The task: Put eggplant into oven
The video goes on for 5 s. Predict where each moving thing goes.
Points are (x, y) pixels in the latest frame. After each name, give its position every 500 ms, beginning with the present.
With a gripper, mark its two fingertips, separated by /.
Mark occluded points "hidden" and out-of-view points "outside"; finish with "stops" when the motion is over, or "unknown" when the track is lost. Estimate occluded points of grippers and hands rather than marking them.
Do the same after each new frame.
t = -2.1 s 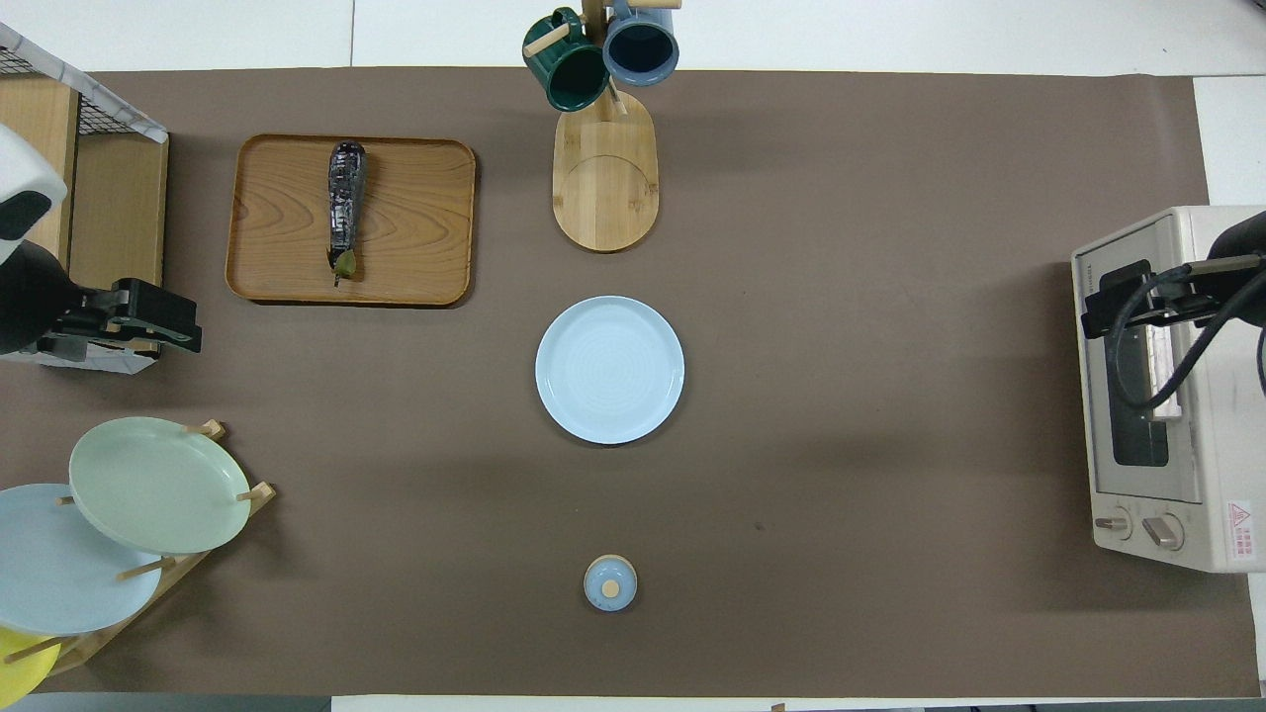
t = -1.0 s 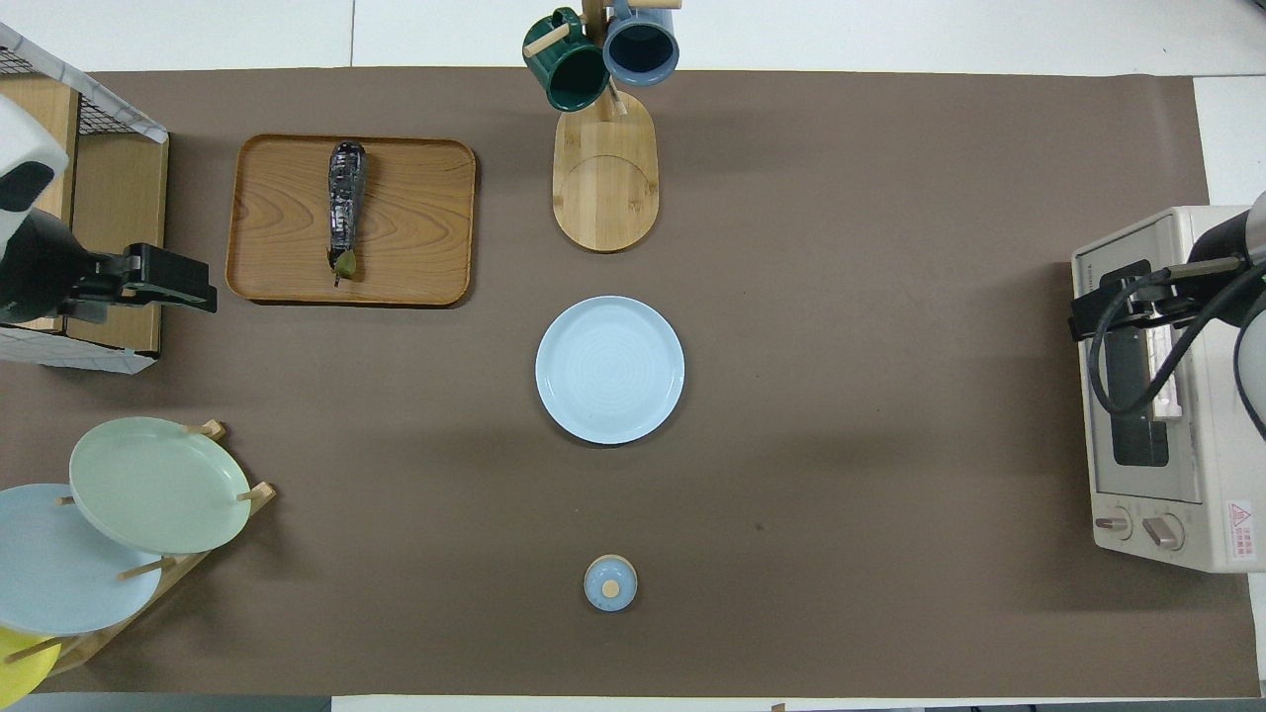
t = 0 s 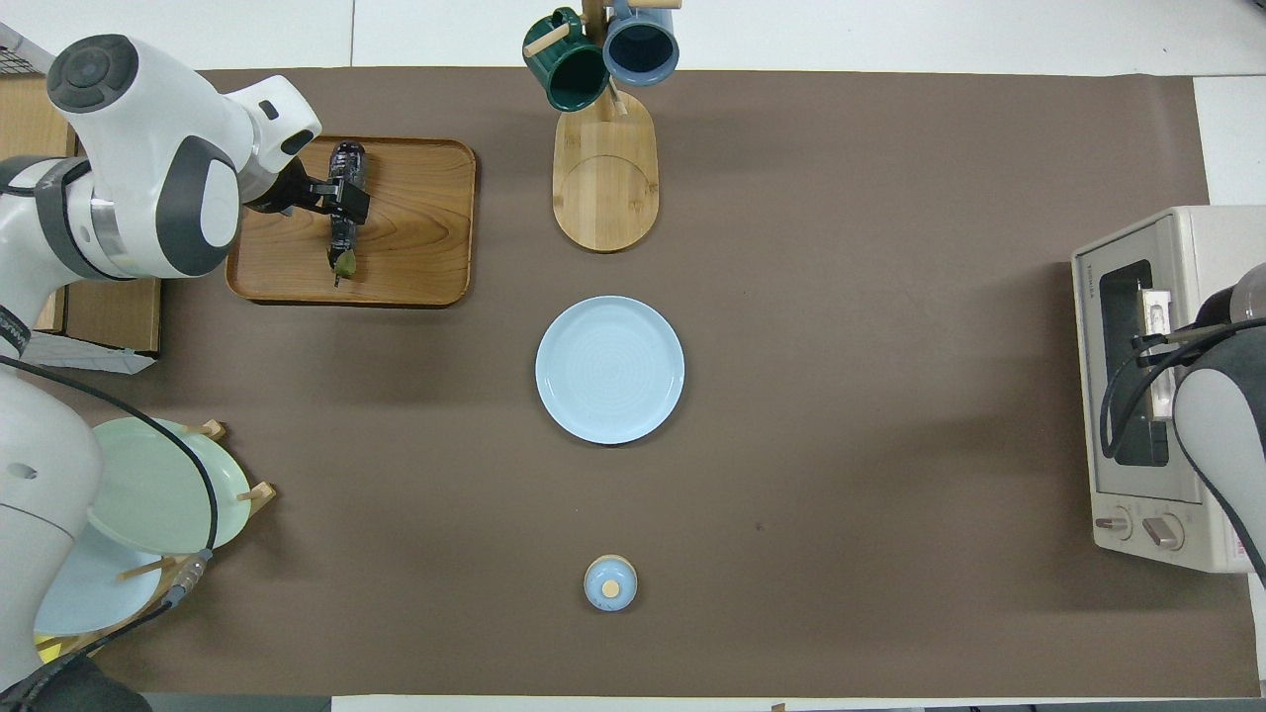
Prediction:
dark purple eggplant: (344, 210) (344, 210) (349, 208) (340, 233) (510, 338) (608, 399) (611, 396) (611, 396) hidden (611, 396) (611, 396)
oven door with glass window: (1135, 360) (1133, 360) (1080, 363) (1034, 369) stops
robot's left gripper: (355, 212)/(288, 206) (377, 222)/(315, 210) (354, 220)/(335, 216) (339, 237)/(317, 236) (499, 323)/(475, 324) (616, 401)/(595, 403) (628, 395)/(586, 399) (520, 313)/(442, 327) (296, 280)/(210, 290) (250, 333)/(153, 336) (225, 354)/(121, 358)
robot's right gripper: (1156, 356)/(1155, 356) (1157, 357)/(1156, 357) (1071, 359)/(1070, 359) (960, 362)/(959, 362) (924, 360)/(924, 360) (877, 347)/(860, 348) (887, 348)/(830, 352) (822, 350)/(751, 359) (644, 357)/(566, 363) (570, 382)/(509, 392) (540, 382)/(524, 385)

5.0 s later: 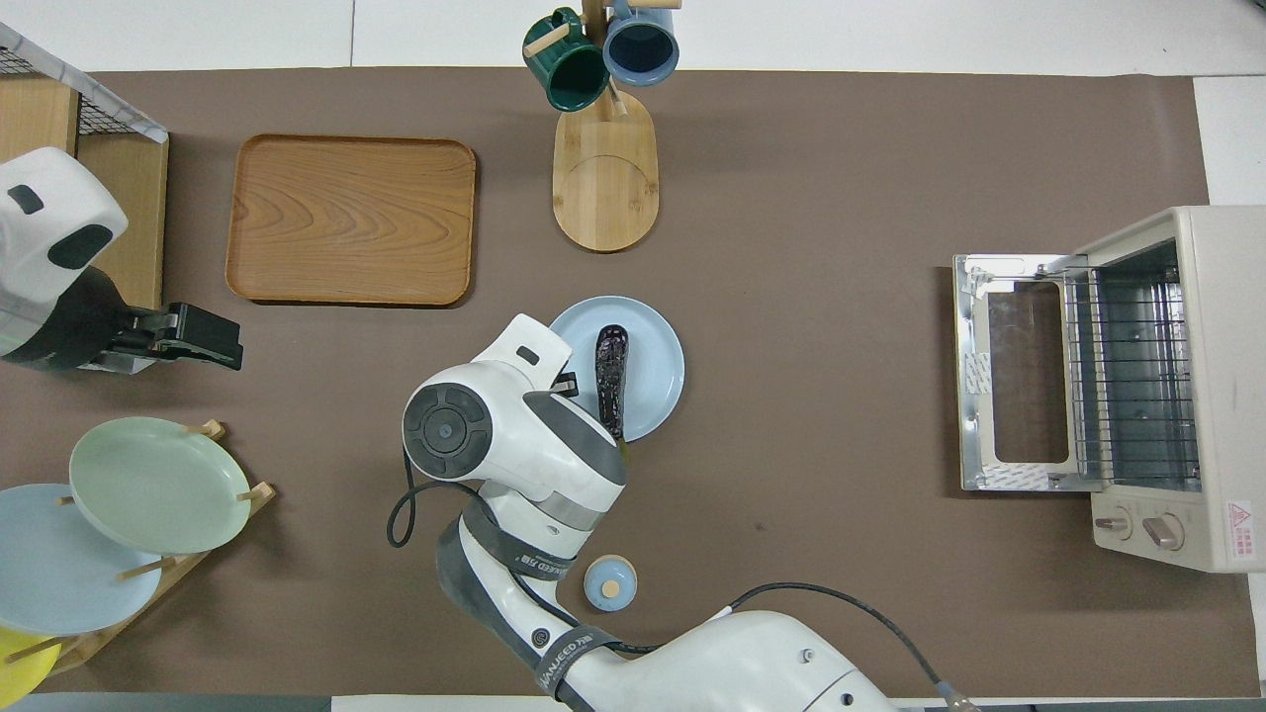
dark purple eggplant: (611, 396) (615, 397) (691, 387) (825, 366) hidden hidden hidden hidden hidden hidden hidden
light blue plate: (609, 370) (614, 371) (691, 362) (825, 342) hidden hidden (1141, 366) stops
robot's left gripper: (224, 354)/(120, 358) (219, 348)/(114, 351) (219, 343)/(114, 347) (212, 338)/(105, 341) stops
robot's right gripper: (539, 382)/(525, 384) (542, 386)/(534, 388) (597, 373)/(596, 374) (805, 341)/(803, 341) (981, 358)/(980, 358) (1053, 370)/(1052, 370) (1071, 382)/(1069, 382) (1076, 379)/(1074, 380) (1074, 369)/(1057, 373) (940, 357)/(939, 357) (945, 371)/(944, 371)

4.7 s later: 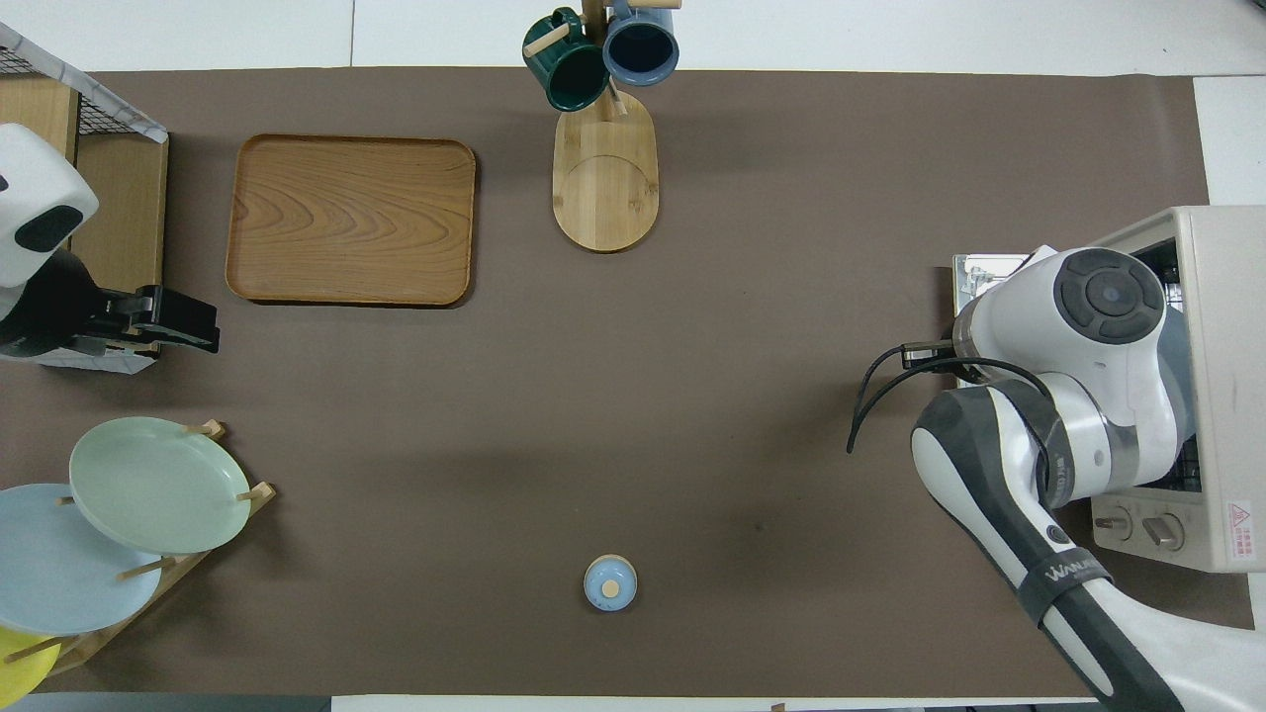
oven door with glass window: (1025, 372) (1025, 372) (1025, 372) (1043, 367) (1096, 363) (1135, 360) stops
robot's right gripper: (938, 368)/(937, 368) (939, 374)/(939, 374) (944, 375)/(943, 375) (976, 365)/(975, 366) (1118, 349)/(1117, 350) (1195, 344)/(1173, 351) (1199, 311)/(1098, 331) (1163, 316)/(1060, 332) (1182, 317)/(1078, 330) (1209, 327)/(1104, 335) (1206, 329)/(1102, 336)

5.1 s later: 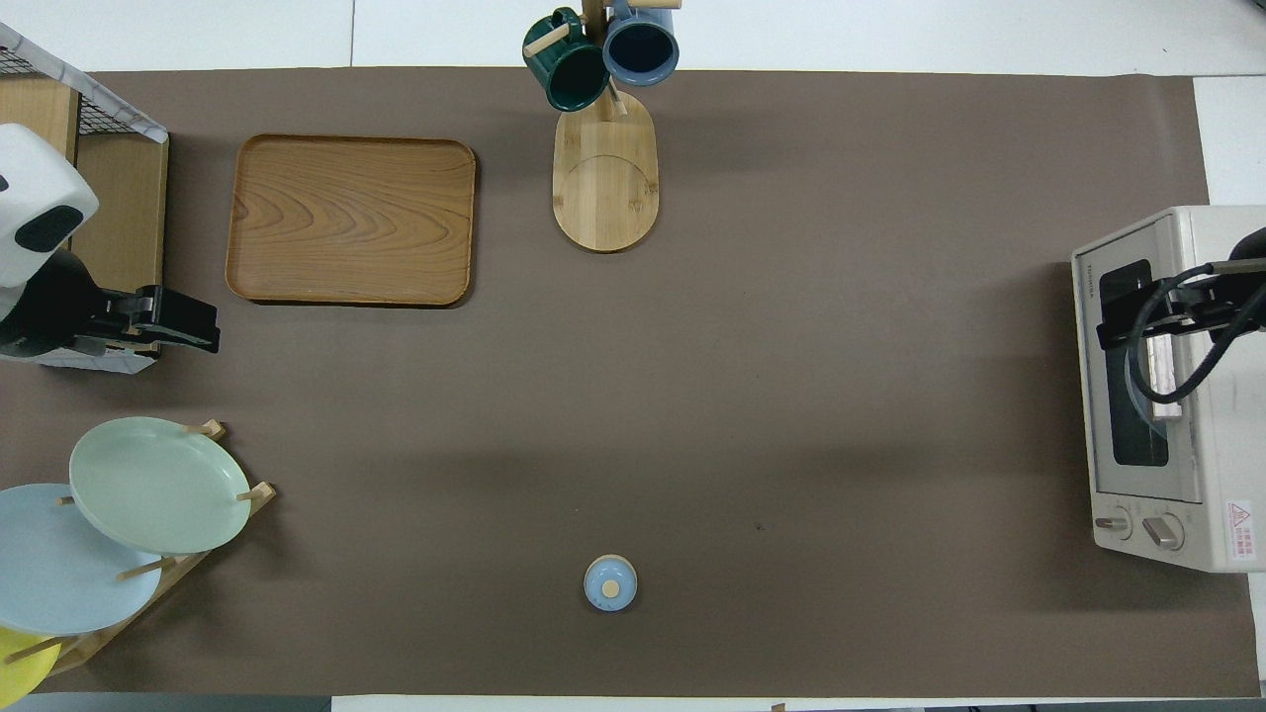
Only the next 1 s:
robot's right gripper: (1210, 329)/(1106, 336) (1216, 324)/(1112, 330) (1219, 300)/(1114, 306)

